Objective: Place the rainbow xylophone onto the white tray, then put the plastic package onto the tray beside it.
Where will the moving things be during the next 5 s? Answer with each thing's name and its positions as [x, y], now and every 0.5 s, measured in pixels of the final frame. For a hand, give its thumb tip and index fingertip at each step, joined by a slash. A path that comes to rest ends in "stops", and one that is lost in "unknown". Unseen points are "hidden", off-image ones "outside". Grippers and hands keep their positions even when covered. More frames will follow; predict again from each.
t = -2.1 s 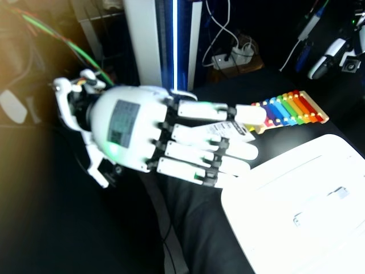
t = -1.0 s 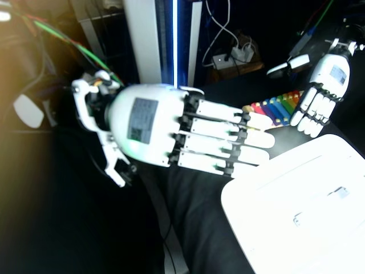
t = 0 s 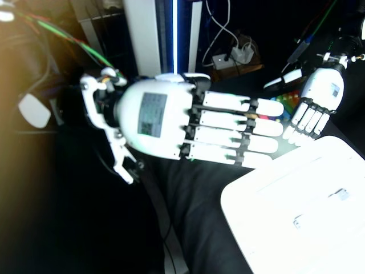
rainbow xylophone: [286, 112] [286, 112] [287, 111] [290, 111] [307, 101] [328, 97] [345, 109] [348, 152] [338, 185] [328, 194] [325, 195]
left robot hand: [210, 79]/[283, 109] [211, 79]/[283, 109] [211, 79]/[283, 109] [212, 79]/[283, 109] [213, 79]/[284, 109] [215, 78]/[288, 106] [218, 78]/[293, 104] [220, 79]/[295, 107] [222, 78]/[297, 106] [224, 74]/[298, 99] [223, 73]/[299, 95]
right robot hand: [265, 87]/[284, 138] [265, 90]/[282, 134] [265, 93]/[280, 131] [270, 94]/[281, 129] [286, 81]/[299, 119] [306, 78]/[330, 118] [322, 94]/[355, 134] [321, 135]/[349, 182] [311, 164]/[347, 218] [303, 173]/[339, 227] [301, 168]/[341, 220]

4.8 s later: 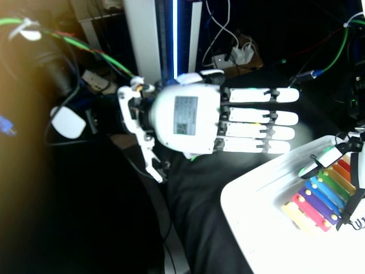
green number cube: [191, 153] [191, 153] [191, 153] [191, 153] [191, 153] [191, 153] hidden hidden hidden [189, 164] [188, 164]
left robot hand: [224, 74]/[299, 95] [222, 72]/[300, 94] [219, 71]/[302, 94] [208, 76]/[288, 104] [194, 86]/[259, 122] [192, 90]/[246, 130] [191, 98]/[244, 135] [190, 106]/[241, 139] [191, 112]/[240, 143] [194, 116]/[240, 145] [196, 118]/[236, 144]
right robot hand: [300, 176]/[336, 230] [303, 156]/[347, 204] [306, 137]/[358, 178] [308, 113]/[364, 148] [310, 88]/[364, 121] [311, 79]/[364, 113] [308, 76]/[364, 109] [305, 73]/[364, 106] [302, 72]/[364, 104] [299, 73]/[364, 104] [297, 75]/[364, 104]

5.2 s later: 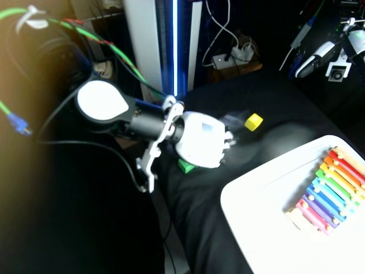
plastic package: [211, 136] [209, 138] [217, 138] [227, 137] [255, 132] [279, 154] [291, 186] [272, 199] [271, 202] [270, 205] [269, 207]
green number cube: [187, 164] [189, 168] [191, 170] [194, 171] [194, 171] [194, 171] [194, 171] hidden hidden hidden [194, 171]
left robot hand: [197, 119]/[234, 142] [198, 122]/[229, 143] [208, 120]/[238, 140] [219, 118]/[251, 137] [250, 109]/[284, 125] [277, 131]/[315, 148] [293, 160]/[327, 184] [279, 173]/[313, 202] [277, 164]/[332, 192] [274, 155]/[350, 182] [273, 150]/[362, 176]

